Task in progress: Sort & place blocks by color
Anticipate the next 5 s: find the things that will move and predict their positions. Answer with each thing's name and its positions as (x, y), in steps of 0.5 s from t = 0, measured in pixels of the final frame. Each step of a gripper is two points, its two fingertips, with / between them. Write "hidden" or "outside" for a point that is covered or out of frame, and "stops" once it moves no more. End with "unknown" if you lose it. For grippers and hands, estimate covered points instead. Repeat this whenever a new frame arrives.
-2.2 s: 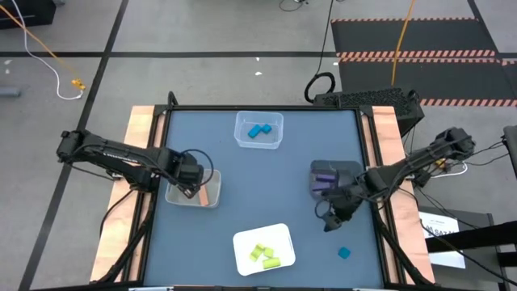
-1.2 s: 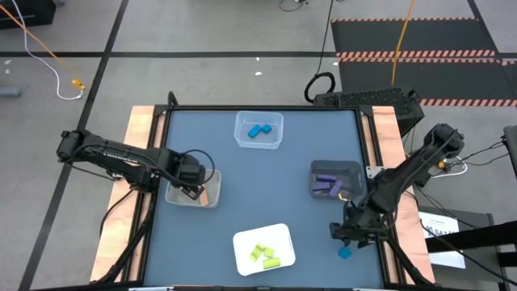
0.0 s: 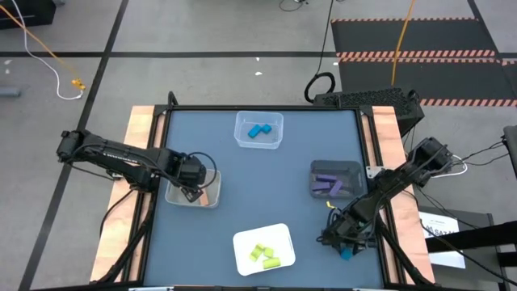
teal cube block: (346, 253) (345, 254) (324, 243) (306, 182) (291, 142) (275, 140) (259, 141) (256, 142) (255, 137) (253, 124) (251, 121)
robot's left gripper: (188, 180)/(192, 186) (189, 177)/(192, 184) (189, 176)/(193, 183) (212, 177)/(216, 183) (244, 144)/(247, 151) (252, 136)/(257, 150) (259, 130)/(266, 146) (263, 136)/(265, 141) (264, 138)/(266, 143) (257, 115)/(260, 119) (252, 118)/(255, 121)
robot's right gripper: (341, 256)/(352, 257) (340, 251)/(347, 251) (321, 244)/(326, 244) (304, 182)/(307, 180) (292, 145)/(293, 140) (275, 139)/(275, 138) (259, 140)/(258, 139) (257, 142)/(256, 142) (259, 141)/(258, 141) (279, 136)/(275, 132) (297, 154)/(294, 146)

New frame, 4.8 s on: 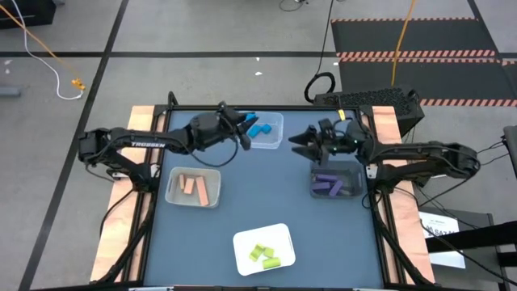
teal cube block: (250, 116) (251, 128) (256, 140) stops
robot's left gripper: (255, 113)/(258, 116) (253, 125)/(256, 127) (248, 118)/(258, 123) (223, 124)/(229, 138) (193, 135)/(200, 148) (196, 144)/(203, 155) (199, 158)/(204, 169) (193, 162)/(199, 173) (192, 162)/(199, 173) (192, 162)/(199, 172) (192, 159)/(197, 168)
robot's right gripper: (292, 147)/(288, 138) (301, 156)/(302, 147) (302, 158)/(303, 146) (302, 158)/(303, 146) (302, 158)/(303, 146) (302, 158)/(303, 146) (308, 161)/(309, 149) (314, 161)/(314, 148) (323, 157)/(322, 143) (333, 155)/(331, 140) (333, 155)/(331, 140)

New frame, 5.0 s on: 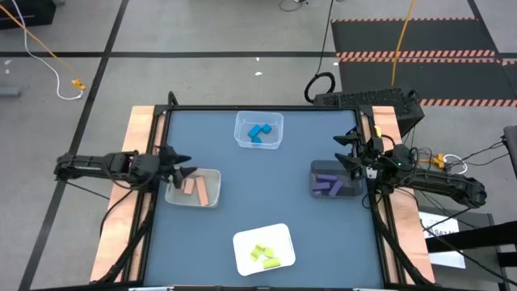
robot's left gripper: (192, 159)/(197, 168) (190, 155)/(194, 165) (185, 138)/(187, 151) (186, 138)/(188, 152) (189, 132)/(196, 145) (178, 118)/(188, 127) stops
robot's right gripper: (333, 155)/(331, 140) (333, 155)/(331, 140) (333, 155)/(331, 140) (333, 155)/(331, 140) (333, 155)/(331, 140) (333, 155)/(331, 140) (334, 155)/(332, 140) (344, 126)/(349, 114) stops

